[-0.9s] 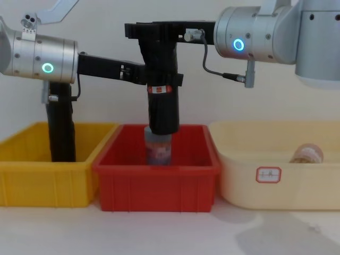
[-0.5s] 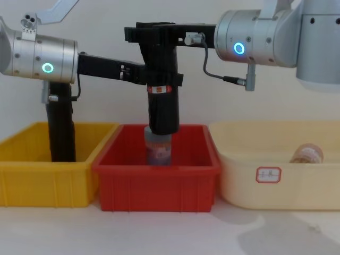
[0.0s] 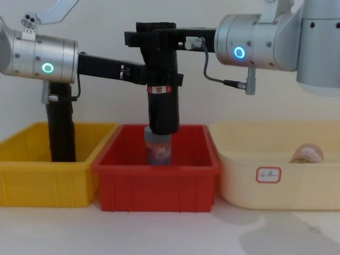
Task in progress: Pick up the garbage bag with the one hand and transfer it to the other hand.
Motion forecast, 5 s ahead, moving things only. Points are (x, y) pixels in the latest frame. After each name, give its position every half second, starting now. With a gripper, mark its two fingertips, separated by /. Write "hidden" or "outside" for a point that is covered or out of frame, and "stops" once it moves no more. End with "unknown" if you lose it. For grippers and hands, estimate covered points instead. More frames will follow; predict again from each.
black garbage bag roll: (161, 78) (161, 78) (161, 78) (161, 78) (161, 78) (163, 78) (175, 76) (204, 85) (236, 110) (268, 135) (287, 150)
right gripper: (126, 39)/(138, 36) (127, 39)/(138, 37) (132, 39)/(139, 38) (133, 39)/(140, 38) (134, 39)/(140, 38) (134, 38)/(141, 37) (145, 39)/(152, 38) (174, 43)/(180, 41) (207, 44)/(211, 42) (240, 45)/(242, 42) (260, 45)/(261, 43)

